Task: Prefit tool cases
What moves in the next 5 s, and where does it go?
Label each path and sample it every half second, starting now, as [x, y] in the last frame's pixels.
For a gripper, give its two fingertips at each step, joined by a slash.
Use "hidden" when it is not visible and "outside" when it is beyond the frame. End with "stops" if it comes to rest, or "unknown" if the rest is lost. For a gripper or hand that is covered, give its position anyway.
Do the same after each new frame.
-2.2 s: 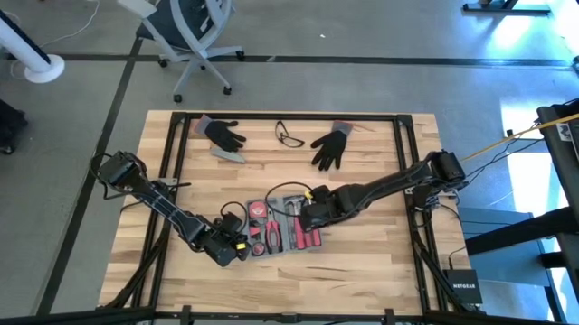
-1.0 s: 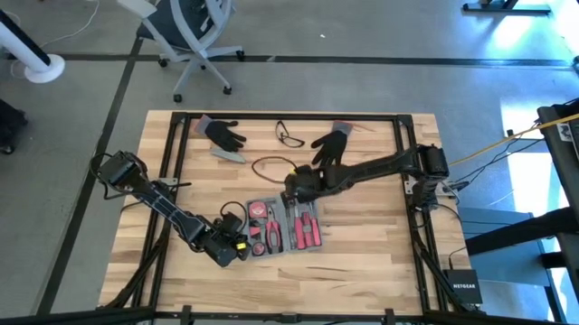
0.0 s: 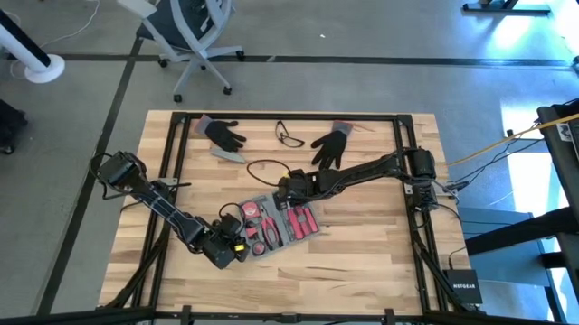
robot's right gripper: [289, 203]/[289, 203] [299, 195]/[299, 195] [290, 208]/[298, 204] [289, 204]/[300, 201] [288, 208]/[299, 205] [288, 206]/[296, 204] [289, 197]/[289, 197] [291, 203]/[291, 203] [296, 216]/[296, 216] [301, 222]/[301, 222] [291, 197]/[291, 197]

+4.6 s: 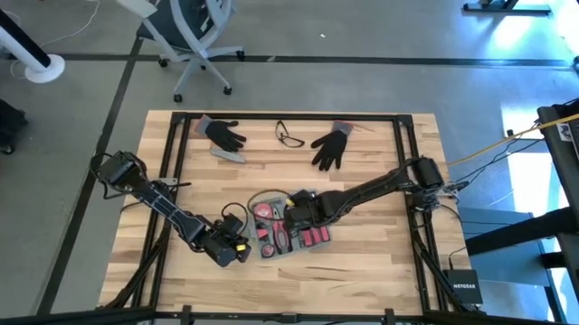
robot's left gripper: [247, 243]/[247, 243] [247, 244]/[247, 244] [246, 243]/[246, 243] [246, 243]/[246, 243] [247, 240]/[247, 240] [237, 234]/[237, 234] [242, 234]/[242, 234] [250, 230]/[250, 230] [254, 226]/[254, 226] [256, 223]/[256, 223] [259, 226]/[259, 226]
robot's right gripper: [302, 219]/[302, 219] [290, 195]/[290, 195] [291, 203]/[291, 203] [296, 211]/[296, 211] [303, 218]/[303, 218] [308, 207]/[308, 207] [330, 223]/[330, 223] [324, 220]/[324, 220] [325, 220]/[325, 220] [334, 213]/[334, 213] [331, 222]/[331, 222]

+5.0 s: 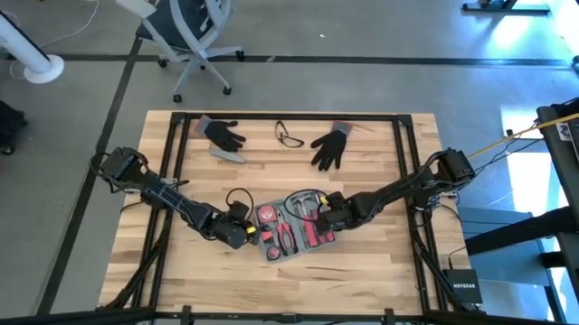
small pink hex key holder: [267, 235] [264, 232] [261, 232] [261, 231] [261, 230] [269, 228] [281, 225] hidden hidden hidden hidden
robot's left gripper: [259, 226]/[259, 226] [251, 221]/[251, 221] [247, 228]/[247, 228] [256, 227]/[256, 227] [256, 225]/[256, 225] [259, 220]/[259, 220] [264, 213]/[264, 213] [269, 209]/[269, 209] [270, 208]/[270, 208] [275, 214]/[275, 214] [280, 210]/[280, 210]
robot's right gripper: [331, 222]/[331, 222] [329, 222]/[329, 222] [327, 223]/[327, 223] [326, 223]/[326, 223] [326, 224]/[326, 224] [325, 224]/[325, 224] [317, 225]/[317, 225] [308, 228]/[308, 228] [306, 227]/[306, 227] [314, 223]/[314, 223] [331, 205]/[331, 205]

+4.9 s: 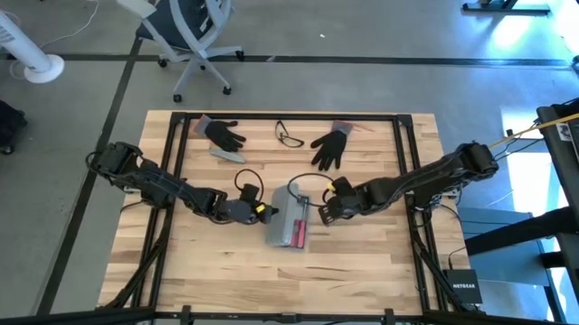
robot's left gripper: [278, 210]/[278, 210] [287, 216]/[287, 216] [292, 224]/[292, 224] [267, 210]/[267, 210] [276, 223]/[276, 223] [274, 229]/[274, 229] [266, 235]/[266, 235] [245, 249]/[245, 249] [240, 247]/[240, 247] [243, 242]/[243, 242] [244, 242]/[244, 242]
robot's right gripper: [331, 207]/[331, 207] [333, 203]/[333, 203] [333, 204]/[333, 204] [335, 216]/[335, 216] [309, 226]/[309, 226] [285, 222]/[285, 222] [282, 220]/[282, 220] [284, 218]/[284, 218] [290, 221]/[290, 221] [296, 224]/[296, 223] [295, 229]/[294, 213]

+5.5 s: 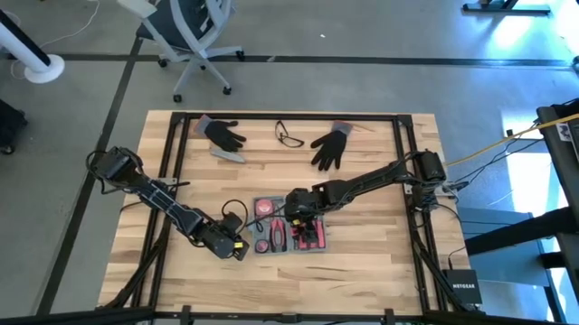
small pink hex key holder: [297, 232] [295, 232] [285, 233] [281, 237] [281, 237] [280, 239] hidden hidden hidden hidden hidden
robot's left gripper: [245, 242]/[245, 242] [246, 241]/[246, 241] [246, 241]/[246, 241] [246, 241]/[246, 241] [237, 249]/[237, 249] stops
robot's right gripper: [296, 231]/[293, 215] [298, 227]/[296, 220] [290, 216]/[290, 216] [291, 218]/[291, 218] [288, 239]/[284, 224] [288, 241]/[283, 227] [288, 238]/[284, 229] [286, 229]/[286, 229] [276, 222]/[275, 221] [284, 236]/[284, 220] [282, 229]/[282, 212]

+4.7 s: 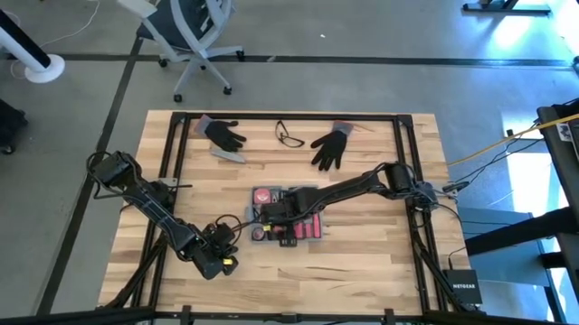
robot's left gripper: [236, 249]/[236, 249] [237, 249]/[237, 249] [237, 249]/[237, 249] [240, 243]/[240, 243] [242, 243]/[242, 243] [242, 243]/[242, 243] [242, 243]/[242, 243] [237, 246]/[237, 246] [237, 247]/[237, 247] [251, 226]/[251, 226] [268, 201]/[268, 201]
robot's right gripper: [282, 232]/[282, 215] [280, 229]/[279, 212] [273, 229]/[270, 212] [273, 233]/[268, 216] [268, 228]/[266, 216] [269, 222]/[269, 221] [272, 210]/[272, 210] [312, 205]/[312, 205] [337, 224]/[337, 224] [330, 219]/[330, 215] [332, 204]/[333, 199]

